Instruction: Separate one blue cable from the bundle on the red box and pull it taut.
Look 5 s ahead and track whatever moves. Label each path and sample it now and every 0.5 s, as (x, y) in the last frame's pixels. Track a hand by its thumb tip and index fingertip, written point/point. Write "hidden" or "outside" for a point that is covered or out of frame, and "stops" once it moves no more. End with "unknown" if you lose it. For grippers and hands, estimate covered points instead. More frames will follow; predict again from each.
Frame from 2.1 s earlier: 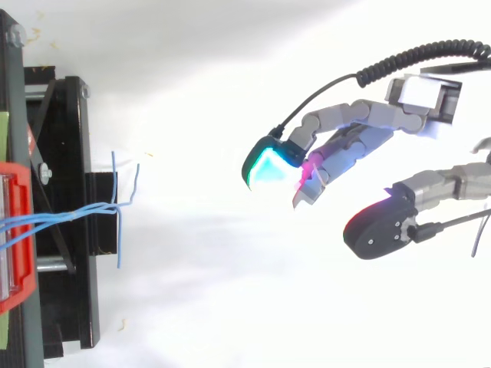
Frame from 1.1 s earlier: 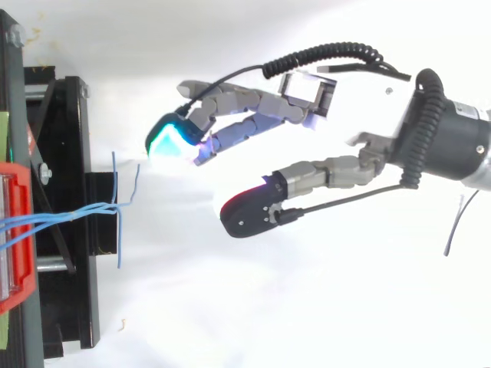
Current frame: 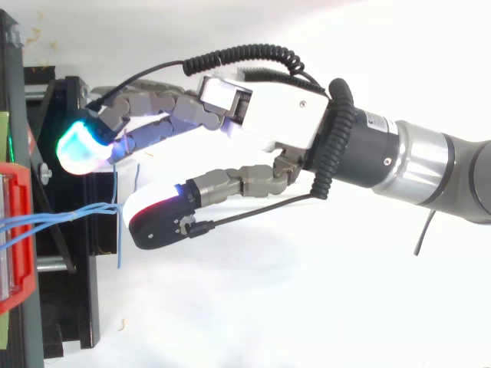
blue cable with yellow tag: (75, 213) (81, 223) (87, 233) (94, 244) (95, 270) (97, 302) (103, 301) (94, 288) (94, 308) (80, 326) (80, 323)
bundle of plain blue cables: (77, 215) (80, 225) (84, 235) (88, 246) (90, 271) (91, 303) (95, 303) (87, 291) (87, 310) (75, 327) (75, 324)
robot hand with glowing fingertips: (126, 216)/(72, 169) (127, 234)/(80, 196) (128, 253)/(87, 224) (127, 268)/(88, 244) (117, 288)/(71, 268) (110, 319)/(64, 303) (113, 323)/(76, 307) (108, 308)/(73, 295) (105, 331)/(68, 316) (89, 324)/(57, 330) (91, 330)/(60, 328)

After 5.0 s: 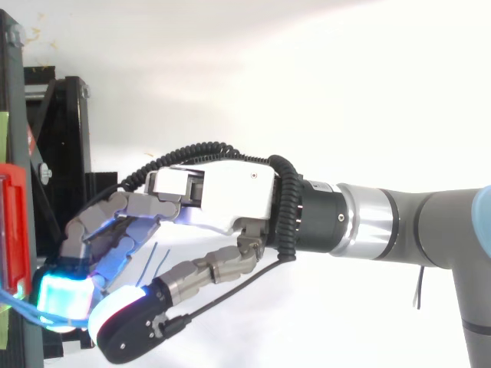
blue cable with yellow tag: (80, 323) (112, 300) (100, 320) (96, 330) (100, 324) (100, 309) (101, 293) (105, 269) (105, 256) (104, 246) (103, 235)
bundle of plain blue cables: (75, 324) (101, 304) (94, 323) (91, 332) (94, 326) (94, 312) (95, 297) (98, 273) (98, 260) (97, 250) (97, 238)
robot hand with glowing fingertips: (91, 330)/(60, 328) (133, 313)/(97, 302) (112, 356)/(72, 335) (108, 366)/(76, 359) (97, 363)/(67, 363) (96, 351)/(69, 351) (99, 332)/(74, 334) (106, 302)/(86, 308) (108, 285)/(91, 294) (110, 272)/(93, 283) (111, 257)/(96, 270)

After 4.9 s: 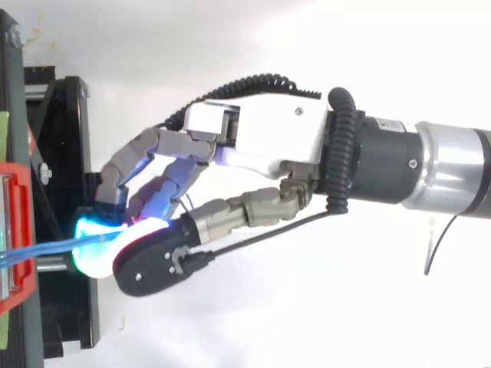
blue cable with yellow tag: (103, 238) (102, 222) (101, 206) (100, 203) (101, 196) (103, 199) (106, 213) (109, 227) (114, 236) (119, 241) (123, 243)
bundle of plain blue cables: (97, 241) (96, 226) (95, 211) (95, 208) (95, 201) (98, 207) (103, 222) (108, 238) (113, 249) (116, 256) (118, 259)
robot hand with glowing fingertips: (110, 261)/(95, 274) (112, 244)/(97, 256) (114, 227)/(100, 239) (112, 214)/(101, 234) (115, 207)/(98, 220) (122, 215)/(100, 220) (131, 231)/(108, 233) (139, 247)/(116, 246) (148, 261)/(123, 254) (156, 273)/(129, 261) (161, 278)/(134, 263)

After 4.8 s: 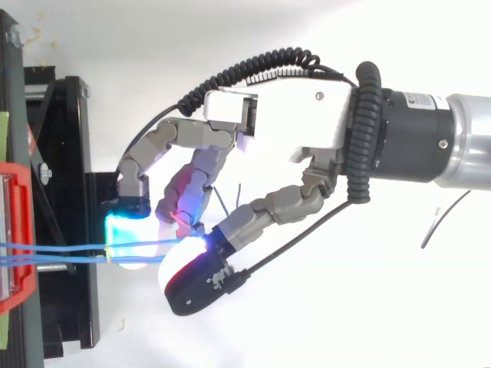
blue cable with yellow tag: (123, 245) (123, 242) (124, 239) (126, 236) (129, 235) (130, 233) (125, 228) (126, 225) (127, 225) (128, 225) (135, 227)
bundle of plain blue cables: (118, 260) (119, 258) (119, 257) (120, 257) (123, 260) (123, 262) (120, 256) (121, 251) stops
robot hand with glowing fingertips: (161, 281)/(132, 265) (161, 275)/(137, 262) (160, 269)/(141, 259) (163, 267)/(143, 258) (170, 270)/(141, 258) (170, 266)/(139, 255) (151, 245)/(138, 249) (154, 246)/(141, 247) (151, 244)/(140, 246) stops

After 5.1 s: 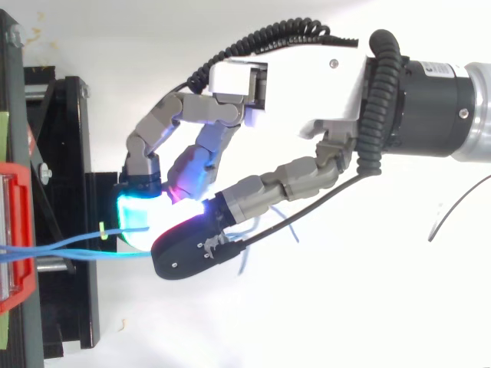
blue cable with yellow tag: (141, 229) (120, 225) (124, 228) (128, 231) (134, 234) (134, 242) (134, 245) (134, 242) stops
bundle of plain blue cables: (126, 255) (61, 266) (49, 263) (82, 258) (67, 255) (72, 250) (80, 249) (76, 251) stops
robot hand with glowing fingertips: (149, 247)/(141, 247) (154, 238)/(144, 238) (181, 234)/(175, 236) (197, 236)/(190, 241) (216, 237)/(205, 244) (215, 240)/(203, 246) (212, 241)/(200, 247) (212, 244)/(199, 248) stops

